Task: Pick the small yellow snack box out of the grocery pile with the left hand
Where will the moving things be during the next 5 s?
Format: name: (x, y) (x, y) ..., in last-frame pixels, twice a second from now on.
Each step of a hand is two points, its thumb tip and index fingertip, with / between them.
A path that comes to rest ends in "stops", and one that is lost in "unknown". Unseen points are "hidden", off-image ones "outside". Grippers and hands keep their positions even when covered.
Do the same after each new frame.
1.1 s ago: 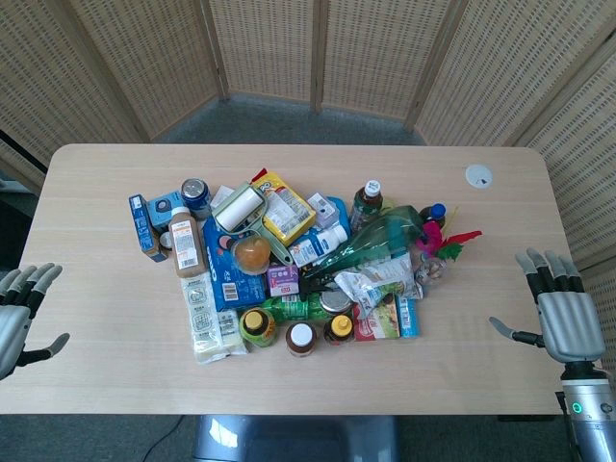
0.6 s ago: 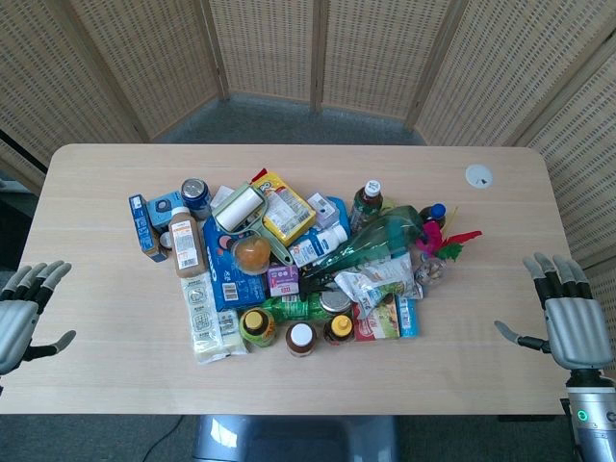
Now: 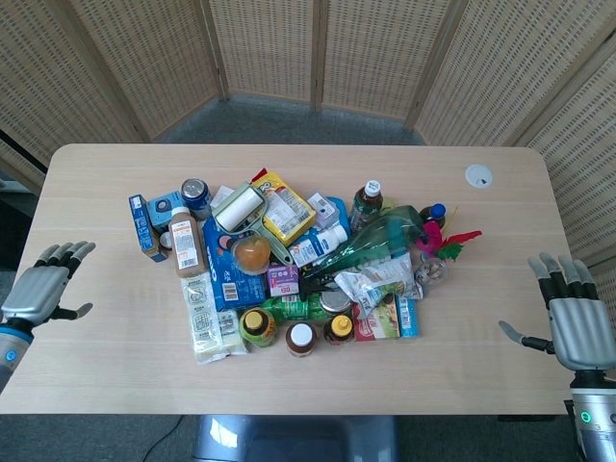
small yellow and blue snack box: (147, 228) (147, 228) (147, 230) (146, 234) (148, 232) (153, 245) (160, 267) (161, 269) (160, 265) (156, 283) (150, 317)
left robot hand: (91, 304)/(94, 244) (115, 284)/(119, 229) (131, 283)/(136, 231) (132, 292)/(139, 238) (138, 286)/(144, 233) (143, 301)/(153, 246) (150, 332)/(167, 273) (151, 311)/(167, 254) (151, 299)/(166, 242) (145, 310)/(160, 252) (134, 330)/(153, 273)
right robot hand: (500, 321)/(530, 258) (511, 322)/(545, 258) (512, 322)/(546, 258) (509, 321)/(541, 257) (510, 322)/(543, 258) (510, 322)/(543, 258) (508, 321)/(541, 257) (513, 322)/(548, 259) (516, 322)/(552, 259) (514, 321)/(549, 258) (511, 320)/(546, 256)

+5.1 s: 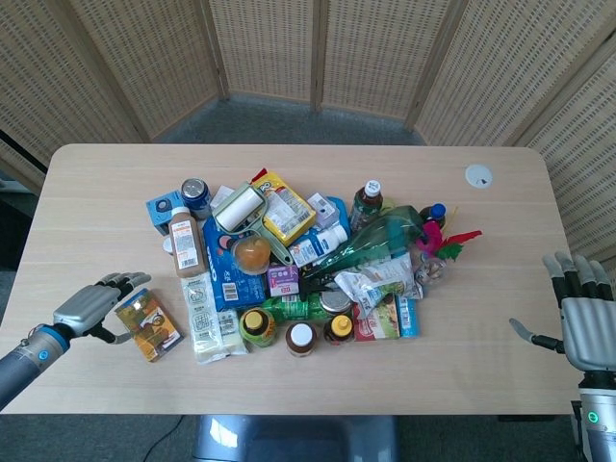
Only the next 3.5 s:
small yellow and blue snack box: (149, 324) (149, 324) (149, 324) (150, 323) (152, 324) (147, 319) (125, 290) (106, 244)
left robot hand: (132, 334)/(151, 277) (132, 340)/(156, 287) (127, 349)/(156, 299) (134, 339)/(164, 292) (138, 338)/(168, 295) (134, 332)/(150, 289) (114, 308)/(128, 258) (98, 267)/(101, 206)
right robot hand: (510, 320)/(545, 256) (518, 321)/(556, 259) (513, 320)/(550, 257) (518, 321)/(556, 257) (521, 321)/(559, 258) (518, 320)/(557, 258) (509, 321)/(545, 258) (506, 324)/(541, 262)

